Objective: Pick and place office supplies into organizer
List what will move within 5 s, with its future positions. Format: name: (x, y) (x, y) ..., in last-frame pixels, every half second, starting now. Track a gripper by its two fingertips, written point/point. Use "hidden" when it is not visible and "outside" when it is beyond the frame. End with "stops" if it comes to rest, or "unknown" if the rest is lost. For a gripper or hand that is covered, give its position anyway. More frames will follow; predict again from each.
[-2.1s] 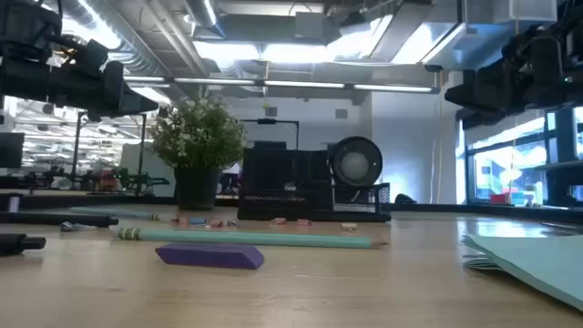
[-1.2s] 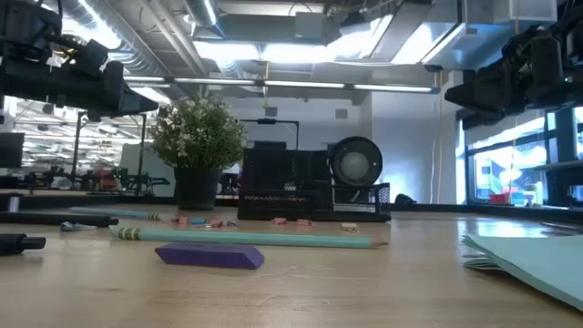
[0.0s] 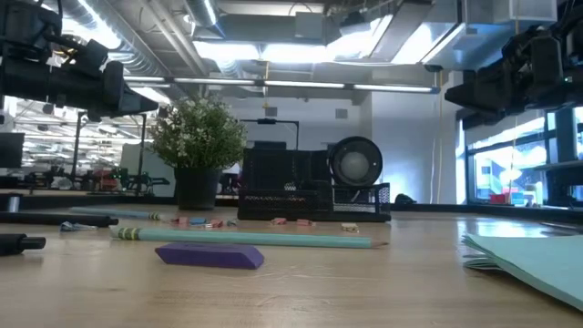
robot's left gripper: (162, 108)/(163, 108) (162, 108)/(163, 108) (162, 108)/(163, 108) (162, 108)/(163, 108) (162, 108)/(163, 108) (162, 108)/(163, 108) (163, 108)/(163, 108) (163, 104)/(165, 102) (162, 43)/(161, 38) outside outside

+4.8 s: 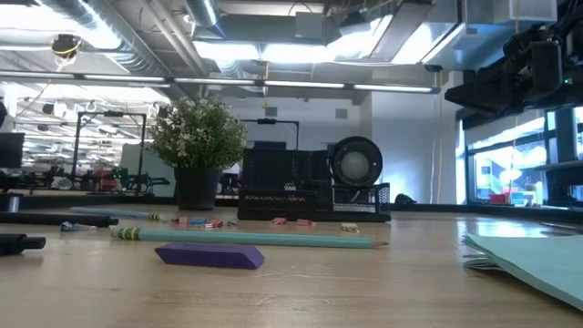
purple eraser: (210, 255) (210, 255) (210, 255) (210, 255) (210, 255) (210, 255) (210, 255) (206, 257) (182, 262) (175, 263) (189, 245)
robot's left gripper: outside outside (285, 52)/(284, 31) (240, 190)/(230, 189) (228, 201)/(216, 203) (239, 201)/(229, 203) (251, 217)/(239, 219) (242, 262)/(227, 275) (197, 273)/(172, 287) (203, 268)/(187, 280) (222, 253)/(210, 261)

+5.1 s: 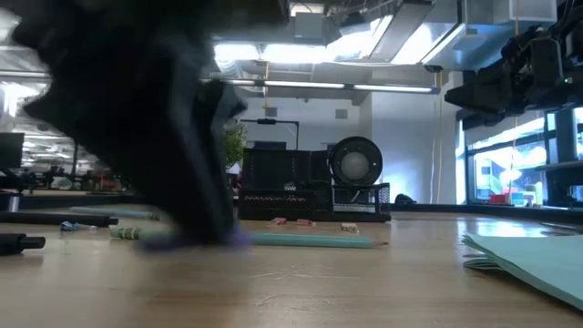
purple eraser: (193, 241) (302, 110) (285, 156) (279, 168) (274, 180) hidden hidden hidden hidden hidden hidden
robot's left gripper: (238, 224)/(228, 230) (314, 106)/(317, 107) (294, 142)/(297, 146) (285, 167)/(287, 171) (286, 175)/(289, 178) (287, 174)/(289, 178) (286, 175)/(290, 180) (285, 166)/(288, 171) (208, 122)/(200, 122) (154, 159)/(140, 160) (159, 190)/(144, 192)

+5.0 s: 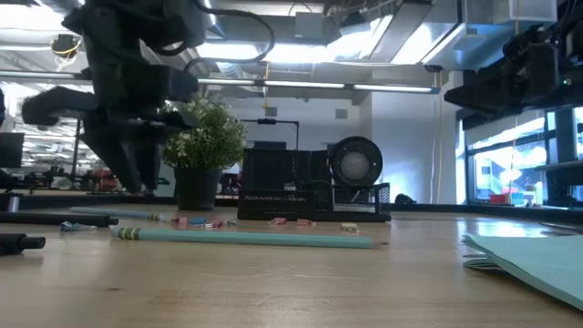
blue pencil: (118, 213) (118, 213) (113, 213) (112, 213) (109, 213) (106, 212) (134, 170) (203, 109) (261, 77) (278, 115) (279, 148)
robot's left gripper: (159, 190)/(144, 192) (171, 196)/(157, 199) (158, 224)/(143, 228) (156, 226)/(143, 228) (151, 227)/(146, 228) (151, 225)/(149, 225) (188, 158)/(187, 158) (256, 9)/(256, 8) (277, 17)/(278, 16) (299, 68)/(299, 68) (305, 105)/(305, 105)

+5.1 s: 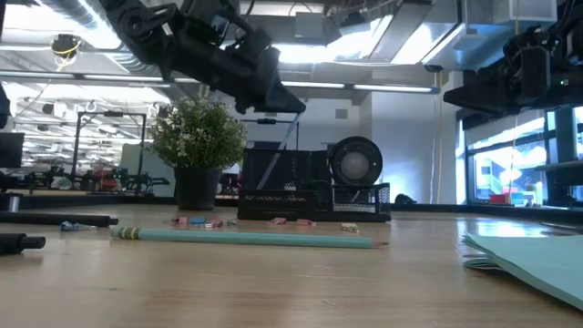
blue pencil: (279, 153) (284, 158) (290, 162) stops
mint green pencil: (249, 239) (249, 239) (249, 239) (249, 239) (249, 239) (249, 239) (249, 239) (249, 239) (249, 239) (258, 227) (281, 190)
robot's left gripper: (304, 108)/(305, 108) (300, 116)/(302, 115) (302, 109)/(304, 108) (306, 25)/(307, 18) (232, 56)/(222, 39) (180, 111)/(162, 102) (152, 205)/(132, 209) (144, 238)/(124, 246) (136, 244)/(125, 248) (134, 245)/(132, 246) (179, 186)/(178, 186)

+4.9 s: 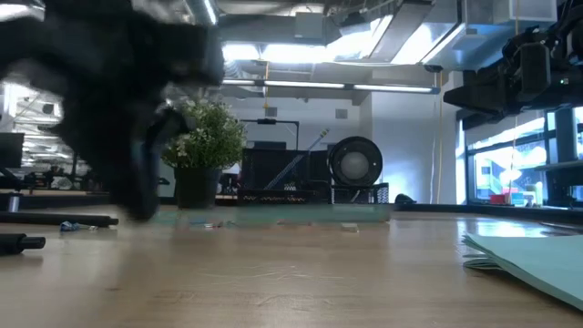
mint green pencil: (268, 215) (332, 88) (372, 33) (382, 38) (381, 48) (383, 45) (385, 42) (384, 43) (381, 47) (376, 53) (373, 57)
robot's left gripper: (158, 215)/(156, 215) (257, 97)/(256, 96) (298, 57)/(297, 58) (317, 40)/(317, 41) (318, 37)/(317, 38) (325, 30)/(324, 31) (328, 29)/(327, 30) (328, 29)/(327, 30) (328, 29)/(327, 30) (322, 36)/(322, 37) (322, 36)/(321, 38)
robot's right gripper: (444, 96)/(443, 98) (443, 95)/(443, 99) (444, 84)/(443, 90) (445, 75)/(444, 82) (449, 67)/(446, 81) (452, 46)/(444, 74) (427, 23)/(424, 47) (377, 19)/(377, 42) (348, 25)/(349, 47) (343, 37)/(343, 58) (343, 43)/(343, 53)

